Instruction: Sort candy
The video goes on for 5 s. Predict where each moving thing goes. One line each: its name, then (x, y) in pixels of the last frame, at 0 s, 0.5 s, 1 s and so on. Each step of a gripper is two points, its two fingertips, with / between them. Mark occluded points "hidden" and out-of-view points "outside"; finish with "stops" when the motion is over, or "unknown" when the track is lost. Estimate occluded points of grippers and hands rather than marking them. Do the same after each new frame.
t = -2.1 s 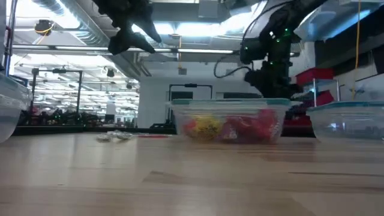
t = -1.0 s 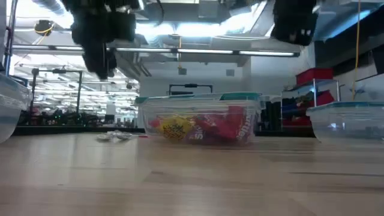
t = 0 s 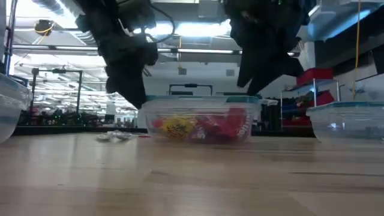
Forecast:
clear container of candy packets: (200, 122) (202, 122) (202, 122) (200, 122) (200, 122) (192, 123) (187, 123) (191, 122) stops
clear lid with teal rim: (200, 99) (202, 99) (202, 100) (200, 101) (200, 101) (191, 103) (186, 104) (181, 101) (178, 99) stops
left gripper: (139, 109)/(145, 107) (123, 113)/(129, 112) (115, 121)/(122, 120) (114, 131)/(119, 130) (122, 92)/(130, 88) (161, 106)/(168, 103) (165, 103)/(171, 99) (154, 108)/(160, 105) (120, 106)/(128, 102) (78, 107)/(85, 100) (92, 108)/(99, 96)
right gripper: (239, 87)/(249, 96) (230, 86)/(239, 92) (210, 95)/(218, 99) (181, 112)/(189, 114) (210, 65)/(215, 72) (229, 73)/(235, 79) (222, 93)/(228, 97) (218, 92)/(226, 96) (230, 85)/(238, 91) (246, 89)/(254, 99) (250, 100)/(249, 107)

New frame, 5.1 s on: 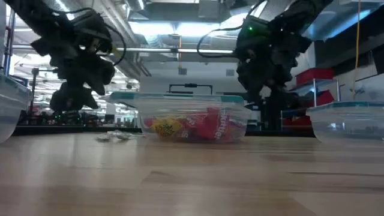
clear container of candy packets: (193, 122) (187, 122) (187, 123) (187, 123) (184, 123) (181, 124) (181, 124) (184, 123) (189, 123) stops
clear lid with teal rim: (178, 98) (171, 98) (178, 87) (179, 88) (179, 90) (177, 93) (172, 100) (177, 100) (183, 103) (187, 104) (188, 104)
left gripper: (98, 108)/(104, 95) (110, 97)/(123, 89) (126, 81)/(134, 74) (138, 89)/(145, 87) (139, 94)/(146, 93) (137, 97)/(143, 96) (133, 103)/(139, 102) (140, 103)/(145, 102) (145, 106)/(151, 105) (145, 106)/(151, 105) (143, 104)/(151, 102)
right gripper: (250, 103)/(247, 109) (225, 94)/(237, 110) (236, 89)/(242, 97) (229, 80)/(232, 84) (227, 79)/(230, 84) (226, 83)/(229, 88) (219, 92)/(222, 97) (224, 94)/(228, 99) (230, 98)/(234, 103) (237, 99)/(249, 112) (226, 77)/(239, 93)

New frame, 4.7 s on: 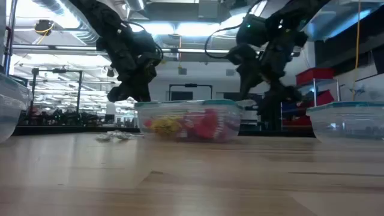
clear lid with teal rim: (188, 104) (188, 104) (188, 104) (188, 104) (190, 103) (196, 99) (196, 97) (190, 97) (194, 97) stops
left gripper: (145, 106)/(151, 105) (141, 102)/(151, 100) (152, 86)/(160, 78) (167, 85)/(174, 75) (168, 103)/(178, 98) (174, 106)/(183, 101) (175, 106)/(184, 100) (175, 108)/(184, 104) (178, 108)/(187, 104) (179, 107)/(189, 103) (181, 106)/(190, 103)
right gripper: (241, 99)/(257, 113) (216, 63)/(227, 80) (208, 81)/(216, 90) (216, 94)/(221, 96) (229, 102)/(235, 105) (274, 108)/(281, 110) (247, 101)/(254, 104) (230, 109)/(240, 112) (245, 108)/(252, 112) (241, 108)/(249, 112) (238, 109)/(246, 113)

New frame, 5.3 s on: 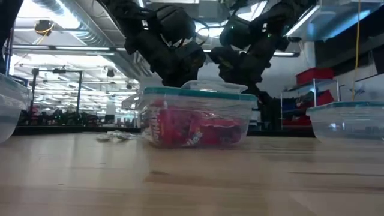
left gripper: (181, 106)/(191, 102) (180, 104)/(190, 101) (181, 104)/(191, 101) (179, 104)/(189, 100) (182, 103)/(192, 100) (182, 102)/(193, 99) (180, 101)/(190, 97) (184, 97)/(195, 93) (158, 103)/(170, 98) (164, 107)/(176, 103) (173, 106)/(185, 102)
right gripper: (236, 109)/(245, 113) (235, 108)/(244, 112) (228, 113)/(238, 117) (225, 115)/(235, 119) (237, 110)/(245, 113) (248, 106)/(254, 108) (249, 100)/(255, 104) (241, 86)/(248, 97) (251, 105)/(258, 107) (257, 109)/(264, 111) (258, 108)/(265, 111)

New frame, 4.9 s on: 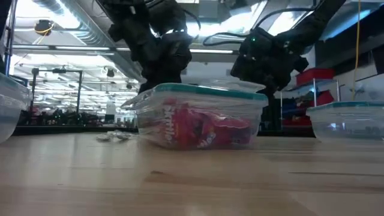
clear container of candy packets: (199, 120) (200, 120) (200, 120) (199, 120) (220, 120) (276, 119) stops
clear lid with teal rim: (199, 94) (200, 94) (201, 94) (200, 95) (221, 90) (276, 77) (275, 77) (275, 77) (273, 77) (276, 76) (276, 75)
left gripper: (171, 107)/(182, 103) (182, 102)/(194, 98) (182, 101)/(194, 97) (176, 87)/(184, 85) (152, 90)/(161, 86) (176, 53)/(184, 48) (168, 77)/(176, 72) (160, 101)/(167, 96) (154, 85)/(161, 82) (162, 103)/(170, 98) (160, 136)/(165, 132)
right gripper: (259, 108)/(266, 110) (254, 109)/(262, 111) (235, 85)/(244, 90) (233, 56)/(238, 60) (255, 45)/(262, 50) (307, 18)/(321, 25) (329, 43)/(341, 48) (350, 67)/(361, 71) (357, 75)/(367, 79) (357, 77)/(367, 80) (345, 100)/(356, 104)

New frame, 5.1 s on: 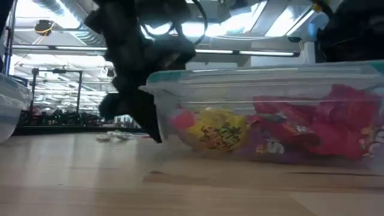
clear container of candy packets: (275, 118) (257, 118) (238, 119) (227, 119) (228, 119) (224, 118) (213, 118) (214, 117) (214, 117) (203, 117) (261, 116)
clear lid with teal rim: (275, 74) (257, 80) (238, 86) (227, 90) (228, 89) (224, 88) (212, 88) (214, 87) (213, 87) (202, 85) (262, 77)
left gripper: (159, 143)/(164, 139) (168, 110)/(174, 106) (176, 76)/(184, 72) (185, 65)/(194, 61) (193, 86)/(203, 82) (197, 92)/(209, 87) (203, 93)/(215, 88) (202, 91)/(214, 86) (202, 91)/(214, 86) (205, 90)/(217, 85) (240, 86)/(252, 80)
right gripper: (342, 106)/(353, 110) (322, 90)/(330, 93) (302, 73)/(308, 77) (292, 73)/(298, 76) (296, 98)/(302, 102) (288, 114)/(295, 118) (289, 113)/(295, 116) (320, 92)/(327, 95) (284, 106)/(290, 111) (279, 106)/(286, 110) (272, 23)/(279, 27)

